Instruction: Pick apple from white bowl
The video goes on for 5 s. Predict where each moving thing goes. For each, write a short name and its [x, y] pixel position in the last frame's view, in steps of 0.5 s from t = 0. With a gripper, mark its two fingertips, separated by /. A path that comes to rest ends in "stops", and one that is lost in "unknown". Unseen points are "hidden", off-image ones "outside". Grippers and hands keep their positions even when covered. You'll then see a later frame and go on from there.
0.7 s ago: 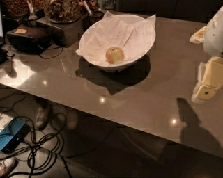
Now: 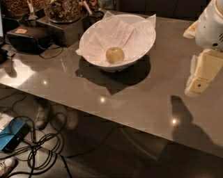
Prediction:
robot gripper: [191, 94]/[185, 35] [179, 84]/[173, 27] [167, 73]/[160, 19] [151, 60]/[145, 10] [138, 51]/[134, 5] [128, 48]/[125, 5] [121, 48]/[119, 8] [117, 50]/[117, 12] [116, 52]/[117, 15] [114, 54]/[116, 18] [114, 57]/[116, 22]

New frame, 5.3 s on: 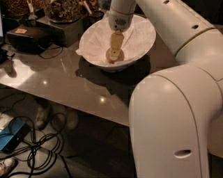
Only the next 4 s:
yellow-red apple: [115, 56] [115, 56] [115, 55] [115, 55] [115, 55] [116, 52] [116, 51] [116, 48] [114, 43]
robot gripper: [113, 59]/[115, 25] [114, 60]/[116, 33] [114, 62]/[117, 39] [114, 63]/[117, 44] [115, 64]/[117, 48] [114, 62]/[117, 46] [114, 60]/[117, 44] [114, 58]/[116, 40] [113, 56]/[112, 34]

